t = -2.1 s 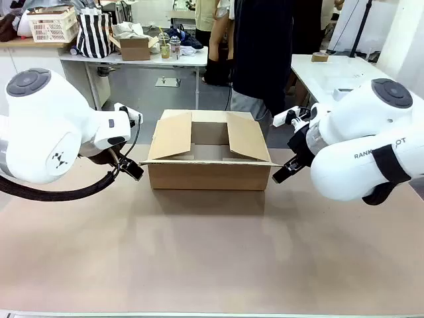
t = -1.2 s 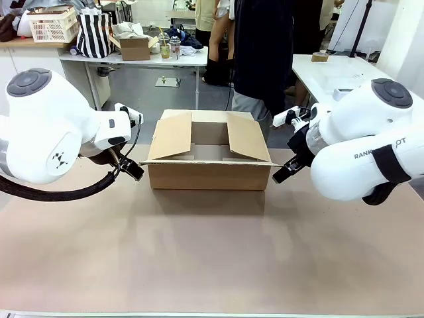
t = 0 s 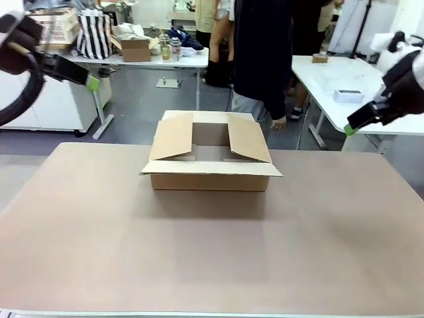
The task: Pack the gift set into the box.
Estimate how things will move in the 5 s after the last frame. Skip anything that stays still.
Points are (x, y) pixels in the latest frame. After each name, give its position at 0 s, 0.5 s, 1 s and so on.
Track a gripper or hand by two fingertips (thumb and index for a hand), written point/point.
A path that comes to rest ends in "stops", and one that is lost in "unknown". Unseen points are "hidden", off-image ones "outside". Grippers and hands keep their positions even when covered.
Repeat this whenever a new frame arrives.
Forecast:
hand on the left: (285, 125)/(280, 130) (284, 123)/(278, 128) (280, 124)/(274, 129) (279, 125)/(273, 131) (286, 124)/(280, 129) (288, 116)/(283, 122) (288, 119)/(283, 124) (299, 121)/(294, 126) (295, 122)/(290, 128) (286, 122)/(281, 128) (278, 121)/(273, 127)
robot's left gripper: (94, 88)/(64, 78) (104, 112)/(77, 100) (118, 79)/(109, 96) (72, 34)/(82, 74) (74, 36)/(84, 76) (72, 38)/(81, 78) (157, 59)/(127, 78) (210, 119)/(176, 115) (211, 128)/(183, 121) (210, 132)/(181, 126) (206, 133)/(178, 132)
robot's right gripper: (379, 124)/(346, 131) (371, 138)/(341, 147) (333, 114)/(322, 93) (321, 91)/(334, 49) (325, 97)/(332, 58) stops

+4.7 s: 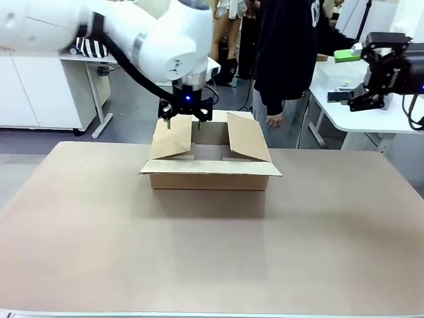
hand on the left: (282, 122)/(277, 128) (275, 121)/(271, 127) (278, 122)/(274, 128) (291, 123)/(287, 129) (288, 124)/(284, 130) (321, 104)/(322, 110) (350, 88)/(353, 93) (358, 84)/(356, 91) outside outside outside
robot's left gripper: (199, 129)/(170, 127) (206, 131)/(178, 130) (199, 141)/(172, 136) (188, 141)/(161, 133) (182, 132)/(155, 122) (168, 123)/(139, 113) (156, 123)/(126, 118) (138, 122)/(107, 126) (140, 127)/(114, 137) stops
robot's right gripper: (326, 97)/(333, 58) (326, 97)/(333, 58) (326, 97)/(333, 58) (326, 97)/(333, 58) (326, 97)/(333, 58) (326, 97)/(333, 58) (326, 97)/(333, 58) (326, 97)/(333, 58) (326, 97)/(333, 58) (326, 97)/(334, 58) (290, 104)/(281, 75)

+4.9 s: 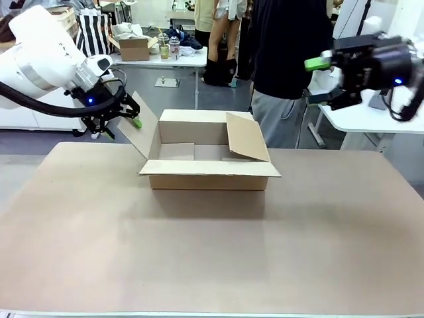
hand on the left: outside outside outside outside outside outside (299, 112)/(294, 121) (282, 128)/(279, 135) outside outside outside
robot's right gripper: (308, 101)/(306, 67) (253, 108)/(232, 90) (253, 108)/(232, 90) (249, 110)/(225, 98) (253, 119)/(224, 114) (244, 130)/(215, 134) (249, 138)/(223, 149) (268, 125)/(241, 136) (296, 119)/(266, 129) (305, 140)/(273, 139) (311, 157)/(281, 146)

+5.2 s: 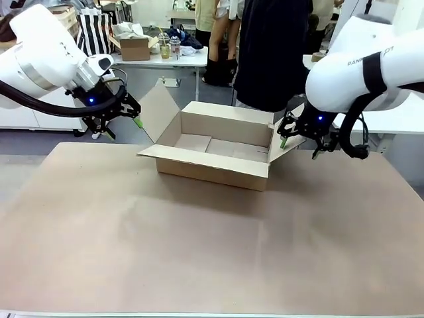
white gift basket with gray CAMPUS pouch: hidden hidden hidden hidden hidden (268, 83) (249, 102) (231, 120) (217, 136) (217, 143) (217, 144)
hand on the left: outside outside outside outside outside (238, 76)/(238, 82) (217, 91)/(214, 96) (197, 106)/(191, 111) (181, 119)/(172, 124) (181, 130)/(172, 136) (189, 114)/(181, 120)
hand on the right: outside outside outside outside outside (291, 69)/(293, 77) (280, 87)/(284, 98) (269, 106)/(275, 119) (259, 122)/(267, 138) (253, 130)/(264, 144) outside

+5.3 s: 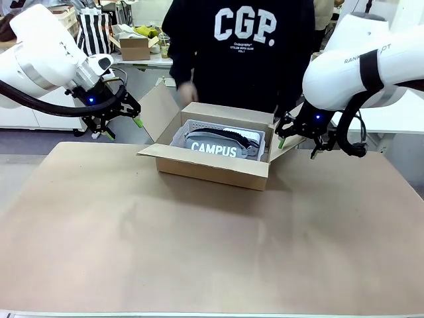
brown cardboard box: (214, 144) (214, 144) (214, 144) (214, 144) (214, 145) (214, 145) (215, 145) (215, 145) (215, 145) (216, 153) (217, 157)
white gift basket with gray CAMPUS pouch: (217, 144) (217, 144) (217, 144) (217, 144) (217, 144) (217, 144) (217, 144) (217, 144) (217, 144) (216, 154) (216, 157)
hand on the left: (195, 100)/(189, 107) outside outside outside outside outside outside outside (181, 111)/(167, 126) (177, 123)/(164, 134) (176, 124)/(166, 134)
hand on the right: outside outside outside outside outside outside (280, 141)/(283, 148) (276, 133)/(280, 144) (271, 125)/(276, 140) (263, 124)/(271, 138) (258, 123)/(265, 136)
robot's left gripper: (140, 127)/(115, 138) (140, 127)/(115, 138) (140, 127)/(115, 138) (141, 123)/(116, 134) (106, 16)/(91, 47) (34, 65)/(42, 106) (40, 80)/(50, 118) (39, 76)/(48, 115) stops
robot's right gripper: (310, 158)/(281, 147) (310, 158)/(281, 147) (310, 158)/(281, 147) (310, 157)/(281, 146) (336, 123)/(308, 96) (381, 143)/(369, 102) stops

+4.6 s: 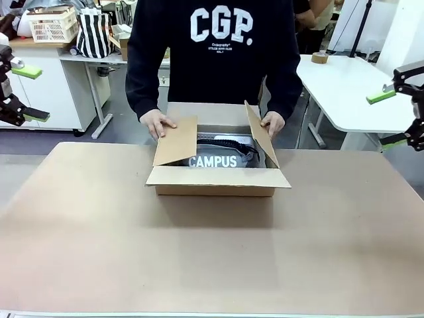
brown cardboard box: (217, 155) (217, 158) (217, 160) (217, 161) (217, 161) (217, 161) (217, 161) (214, 162) (215, 173) (214, 184) (213, 187)
hand on the left: (176, 126)/(163, 136) (177, 123)/(166, 134) (177, 124)/(166, 136) (174, 137)/(151, 153) (173, 136)/(164, 146) (199, 138)/(193, 158) (209, 147)/(210, 160) (202, 152)/(186, 169) (201, 130)/(188, 142) stops
hand on the right: (262, 124)/(270, 138) (257, 123)/(263, 136) (250, 124)/(256, 135) (234, 129)/(247, 140) (227, 129)/(246, 138) (225, 129)/(245, 140) (221, 132)/(239, 147) (215, 136)/(227, 144) (224, 128)/(238, 140) (227, 129)/(241, 145) (228, 132)/(241, 148)

